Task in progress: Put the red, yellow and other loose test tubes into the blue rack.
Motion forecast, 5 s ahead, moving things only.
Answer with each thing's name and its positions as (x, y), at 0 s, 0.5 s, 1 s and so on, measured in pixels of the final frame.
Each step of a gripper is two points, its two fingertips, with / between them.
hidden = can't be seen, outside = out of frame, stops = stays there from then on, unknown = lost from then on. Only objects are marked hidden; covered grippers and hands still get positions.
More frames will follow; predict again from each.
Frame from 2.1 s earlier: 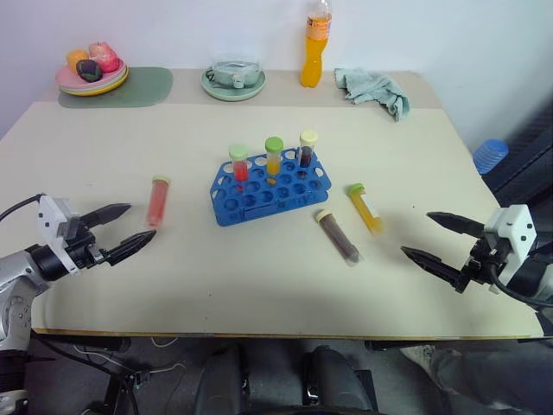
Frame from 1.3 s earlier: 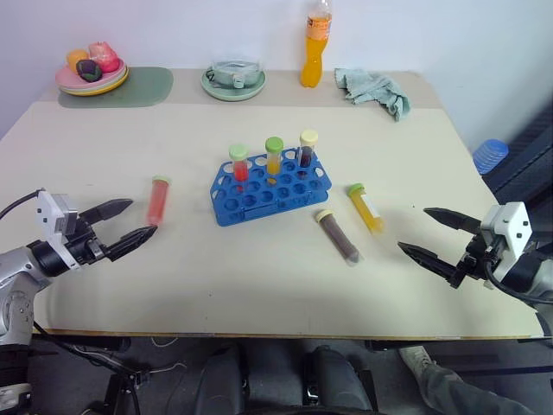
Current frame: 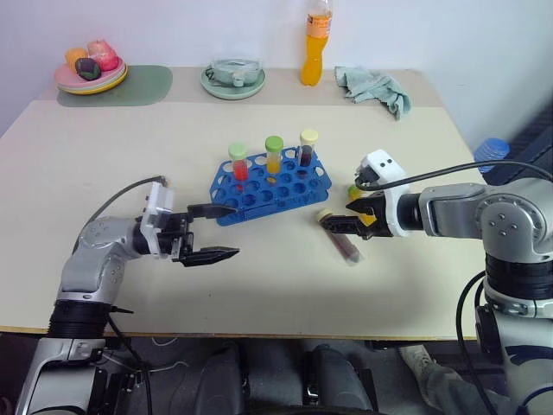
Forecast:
brown test tube with cream cap: (338, 237) (338, 237) (338, 237) (332, 215) (325, 187) (320, 163) (319, 159) (315, 160) (318, 161) (314, 163) (313, 162)
left gripper: (238, 210)/(240, 250) (249, 222)/(252, 262) (258, 216)/(263, 254) (259, 214)/(263, 251) (260, 212)/(264, 249) (259, 209)/(264, 246) (255, 208)/(262, 244) (251, 209)/(260, 244) stops
right gripper: (345, 206)/(320, 222) (350, 208)/(325, 221) (345, 215)/(321, 226) (336, 195)/(315, 206) (328, 166)/(308, 178) (325, 142)/(306, 151) (332, 139)/(310, 142) (328, 141)/(306, 144) (330, 143)/(309, 145) (327, 144)/(305, 146) (325, 144)/(304, 146)

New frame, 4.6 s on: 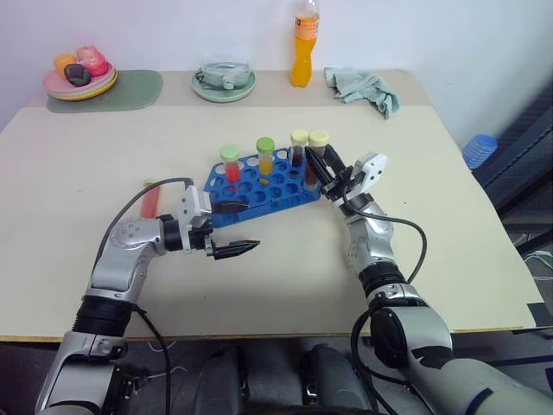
brown test tube with cream cap: (314, 163) (313, 162) (311, 161) (310, 166) (309, 173) (311, 175) (313, 175) stops
right gripper: (327, 144)/(305, 146) (324, 144)/(303, 146) (322, 143)/(301, 146) (319, 148)/(299, 152) (312, 149)/(288, 162) (326, 155)/(298, 172) (353, 168)/(326, 182) (369, 179)/(343, 192) (366, 187)/(342, 199) (360, 193)/(340, 206) (349, 198)/(336, 212)

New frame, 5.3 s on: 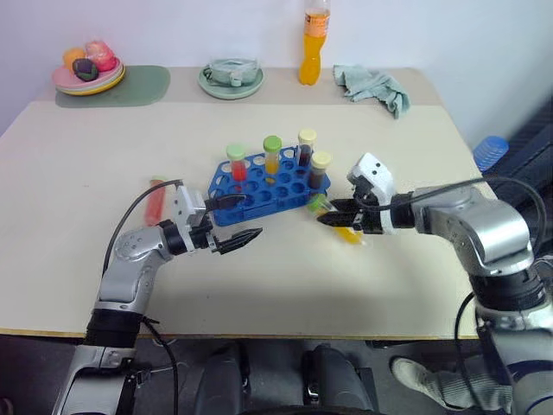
yellow test tube with green cap: (337, 220) (271, 156) (270, 173) (274, 169) (278, 168) (280, 168) (275, 174) (274, 178) (277, 184) stops
left gripper: (246, 196)/(264, 229) (232, 191)/(251, 221) (222, 190)/(243, 220) (221, 184)/(244, 214) (222, 186)/(244, 216) (222, 192)/(243, 223) (220, 195)/(241, 225) (219, 195)/(241, 225) (219, 194)/(240, 223) (215, 188)/(240, 214) (204, 175)/(233, 196)
right gripper: (329, 201)/(316, 219) (278, 134)/(255, 145) (277, 156)/(257, 163) (283, 153)/(261, 159) (288, 152)/(265, 157) (289, 153)/(267, 158) (283, 159)/(262, 165) (282, 160)/(260, 169) (280, 158)/(258, 172) (286, 158)/(269, 178) (327, 180)/(311, 201)

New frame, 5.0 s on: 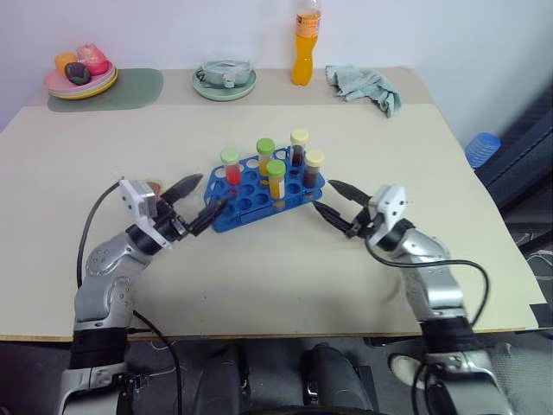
brown test tube with cream cap: (311, 174) (314, 175) (320, 174) (318, 174) (316, 174) (326, 176) stops
yellow test tube with green cap: (277, 184) (280, 184) (285, 183) (283, 183) (282, 183) (291, 183) stops
red test tube with pale green cap: (149, 205) (153, 203) (157, 201) (146, 201) (140, 201) (196, 164) (239, 165) (254, 173) (257, 177) (260, 179) (251, 194)
left gripper: (204, 175)/(233, 196) (161, 159)/(169, 161) (149, 169)/(157, 177) (152, 183)/(158, 194) (143, 188)/(151, 194) (192, 150)/(207, 156) (233, 148)/(249, 156) (250, 155)/(265, 166) (255, 160)/(270, 171) (258, 162)/(273, 175) (246, 167)/(269, 194)
right gripper: (327, 180)/(311, 201) (331, 145)/(320, 178) (318, 132)/(305, 163) (318, 133)/(304, 162) (324, 143)/(310, 170) (346, 187)/(331, 207) (369, 195)/(348, 213) (374, 195)/(351, 212) (375, 193)/(352, 210) stops

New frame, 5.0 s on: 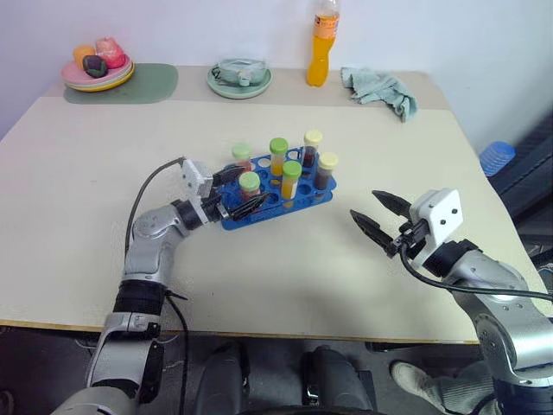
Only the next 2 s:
left gripper: (246, 167)/(269, 194) (205, 192)/(233, 213) (162, 221)/(195, 236) (156, 214)/(192, 232) (149, 215)/(187, 233)
right gripper: (372, 191)/(349, 209) (378, 202)/(358, 217) (388, 214)/(369, 224) (380, 214)/(362, 226) (391, 211)/(372, 227)

